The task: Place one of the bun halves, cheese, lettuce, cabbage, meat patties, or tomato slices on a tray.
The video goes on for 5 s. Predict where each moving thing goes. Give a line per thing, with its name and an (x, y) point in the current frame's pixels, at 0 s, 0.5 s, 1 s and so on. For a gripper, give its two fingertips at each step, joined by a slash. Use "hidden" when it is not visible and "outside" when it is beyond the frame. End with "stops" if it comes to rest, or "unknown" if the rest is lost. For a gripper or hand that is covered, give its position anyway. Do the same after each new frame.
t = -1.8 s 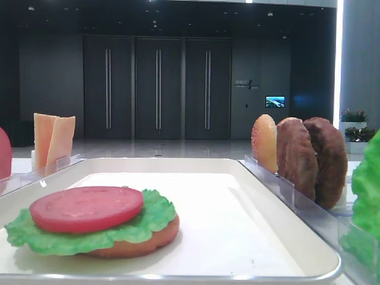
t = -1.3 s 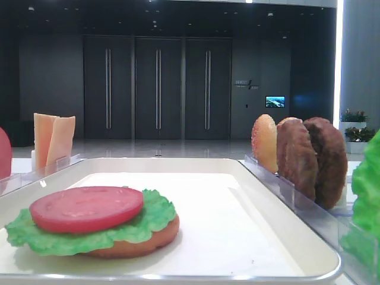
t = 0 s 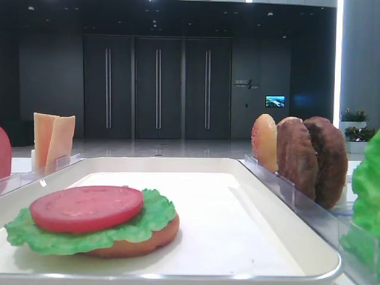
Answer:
brown meat patty: (297, 163) (297, 163) (297, 163) (297, 163) (298, 163) (298, 163) (298, 163) (297, 163) (297, 163) (297, 163) (297, 147)
black two-finger gripper: outside outside (273, 69)/(320, 78) (273, 86)/(318, 95) (266, 107)/(311, 117) (263, 114)/(307, 123) (265, 114)/(310, 123) (262, 110)/(306, 120) (260, 116)/(306, 125) (259, 132)/(309, 140) (266, 124)/(311, 129)

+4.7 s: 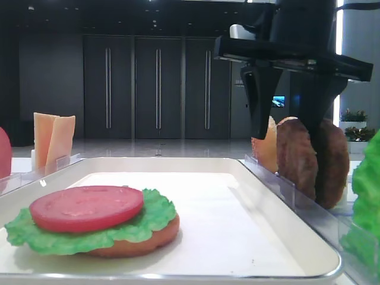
brown meat patty: (297, 163) (298, 138) (299, 114) (314, 74) (338, 25) (212, 2) (93, 27) (90, 99) (105, 121) (98, 147) (93, 165)
black two-finger gripper: (258, 139)/(311, 145) (270, 115)/(311, 120) (282, 91)/(311, 94) outside outside outside outside (106, 66)/(124, 93) (122, 86)/(141, 111) (115, 112)/(137, 134) (110, 131)/(133, 151)

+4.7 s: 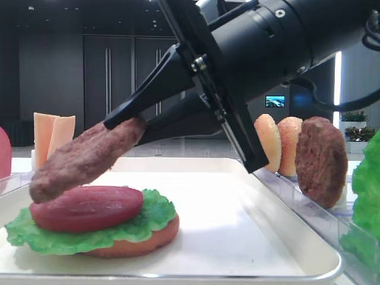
brown meat patty: (88, 159) (98, 170) (106, 176) (112, 190) (114, 195) stops
black two-finger gripper: (105, 125)/(128, 146) (114, 136)/(137, 156) (108, 128)/(148, 175) (131, 153)/(188, 197) (150, 108)/(206, 145) outside outside outside outside outside outside

